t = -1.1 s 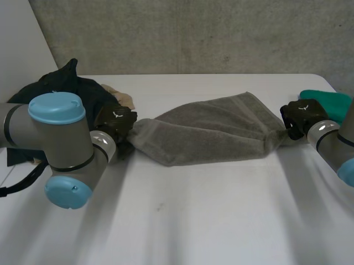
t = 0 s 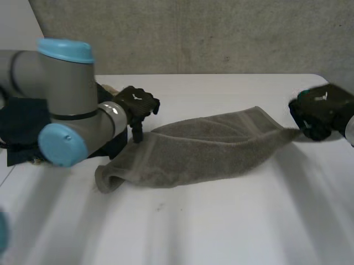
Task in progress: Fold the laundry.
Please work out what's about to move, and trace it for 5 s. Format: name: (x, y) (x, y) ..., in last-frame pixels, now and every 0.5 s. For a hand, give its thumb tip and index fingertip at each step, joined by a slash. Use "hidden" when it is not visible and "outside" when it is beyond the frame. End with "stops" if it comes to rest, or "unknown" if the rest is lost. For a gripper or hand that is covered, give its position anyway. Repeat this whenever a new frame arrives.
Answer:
grey towel: (205, 150) (238, 123) (243, 130) (246, 119) (218, 130) (188, 171) (188, 171) (187, 171) (188, 138) (232, 124) (207, 47)
left robot hand: (138, 141)/(155, 113) (150, 154)/(163, 132) (164, 166)/(176, 144) (170, 148)/(183, 130) (165, 89)/(179, 45) (187, 171)/(201, 136) (160, 165)/(176, 128) (133, 159)/(150, 121) (158, 163)/(175, 125) (180, 164)/(186, 153) (132, 59)/(136, 52)
right robot hand: (311, 136)/(302, 129) (309, 19)/(307, 12) (313, 15)/(310, 8) (329, 2)/(326, 0) (339, 36)/(347, 8) outside outside (192, 148)/(183, 137) (213, 22)/(209, 11) outside (300, 47)/(295, 35)

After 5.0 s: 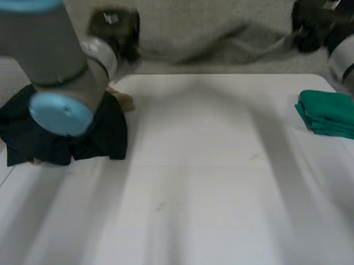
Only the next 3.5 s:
grey towel: (207, 47) (204, 146) (204, 146) (205, 146) (211, 141) (215, 137) (214, 135) (213, 134)
left robot hand: (132, 59)/(136, 52) (146, 146)/(152, 134) (130, 173)/(138, 146) (141, 167)/(146, 151) (125, 113)/(129, 102) (110, 92)/(116, 82) (111, 132)/(118, 122) (111, 173)/(119, 162)
right robot hand: (300, 47)/(295, 35) (266, 147)/(260, 136) (270, 143)/(263, 130) (274, 138)/(268, 126) (308, 96)/(303, 83) (330, 81)/(325, 69) (324, 123)/(317, 112) (319, 164)/(309, 154)

